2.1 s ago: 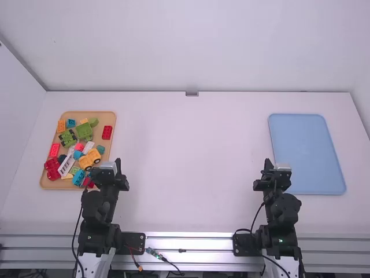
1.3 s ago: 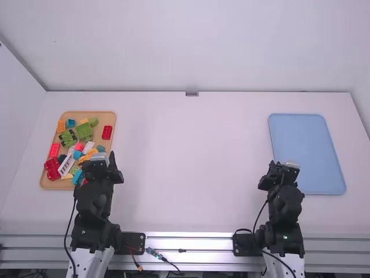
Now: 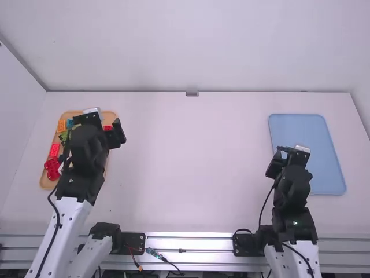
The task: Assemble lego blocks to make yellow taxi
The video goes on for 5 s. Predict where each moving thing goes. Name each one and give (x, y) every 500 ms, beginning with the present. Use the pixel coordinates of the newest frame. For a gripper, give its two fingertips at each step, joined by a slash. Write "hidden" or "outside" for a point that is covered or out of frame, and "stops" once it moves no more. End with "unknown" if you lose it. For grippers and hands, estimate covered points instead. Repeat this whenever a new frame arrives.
robot's left gripper: (93, 125)/(118, 120) (98, 130)/(125, 124) (97, 136)/(122, 126) (90, 140)/(112, 124) (87, 143)/(106, 124) (79, 159)/(83, 134) (88, 158)/(83, 136) (97, 160)/(89, 144) (100, 163)/(90, 147) (99, 162)/(92, 151) (99, 159)/(93, 150)
robot's right gripper: (279, 149)/(293, 153) (279, 129)/(302, 136) (275, 111)/(306, 119) (267, 118)/(296, 124) (265, 119)/(293, 125) stops

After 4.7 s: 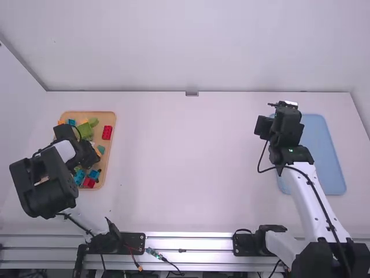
yellow wheeled car base: (90, 159) (91, 155) (90, 132) (132, 111) (167, 135) (177, 156) (183, 164) stops
robot's left gripper: (98, 159)/(93, 152) (100, 160)/(94, 150) (88, 136)/(88, 123) (125, 112)/(138, 109) (164, 132)/(168, 144) (174, 151)/(172, 164) (179, 158)/(178, 169) (179, 160)/(178, 171) (179, 161)/(178, 172) (180, 156)/(178, 176) (175, 141)/(178, 158)

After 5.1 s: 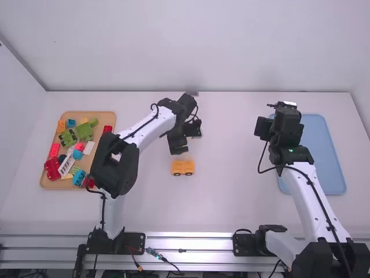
robot's left gripper: (174, 133)/(179, 153) (128, 87)/(149, 99) (79, 125)/(101, 113) (75, 147)/(91, 131) (69, 151)/(84, 131) (69, 174)/(78, 152) (63, 179)/(70, 155) (62, 182)/(69, 159) (62, 184)/(69, 161) (62, 188)/(68, 167) (57, 185)/(64, 162)

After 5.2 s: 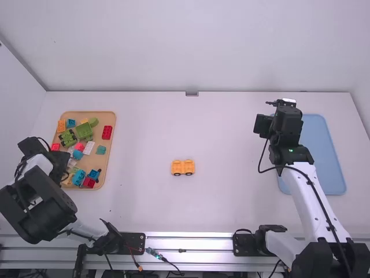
robot's left gripper: (56, 184)/(64, 161) (40, 166)/(48, 142) (42, 167)/(49, 142) (63, 183)/(63, 159) (71, 189)/(66, 169) (69, 188)/(63, 169) (69, 184)/(65, 168) (67, 184)/(64, 170) (65, 180)/(62, 165) (61, 178)/(59, 167) (69, 183)/(67, 175)

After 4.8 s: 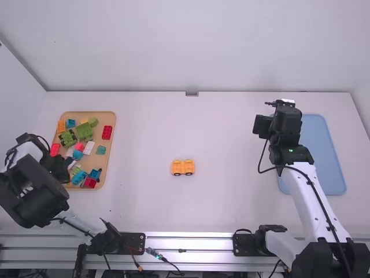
pale yellow brick: (68, 179) hidden hidden hidden hidden hidden hidden hidden hidden hidden (75, 168)
robot's left gripper: (68, 183)/(65, 173) (70, 184)/(67, 175) (69, 186)/(65, 176) (71, 187)/(67, 177) (70, 184)/(68, 180) (70, 185)/(69, 181) (68, 181)/(66, 177) (71, 187)/(67, 177) (69, 187)/(66, 182) (67, 184)/(65, 180) (71, 181)/(70, 177)

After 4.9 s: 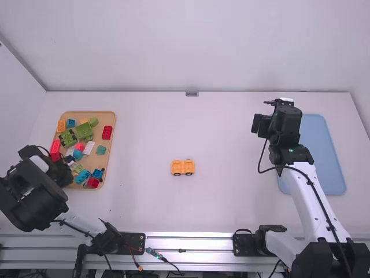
pale yellow brick: (72, 173) (86, 148) (105, 125) (138, 115) (152, 115) (158, 119) (159, 121) (161, 119) (163, 117) stops
robot's left gripper: (71, 179)/(69, 175) (60, 159)/(59, 154) (104, 125)/(105, 121) (137, 113)/(140, 108) (150, 113)/(152, 109) (152, 115)/(154, 111) (156, 118)/(157, 113) (158, 114)/(160, 110) stops
robot's right gripper: (258, 116)/(286, 119) (247, 109)/(273, 110) (216, 109)/(234, 107) (187, 117)/(201, 113) (179, 120)/(191, 111) (183, 126)/(193, 116) (173, 134)/(182, 120) (166, 139)/(175, 124) (170, 132)/(181, 116) (169, 131)/(180, 114) (165, 125)/(173, 110)

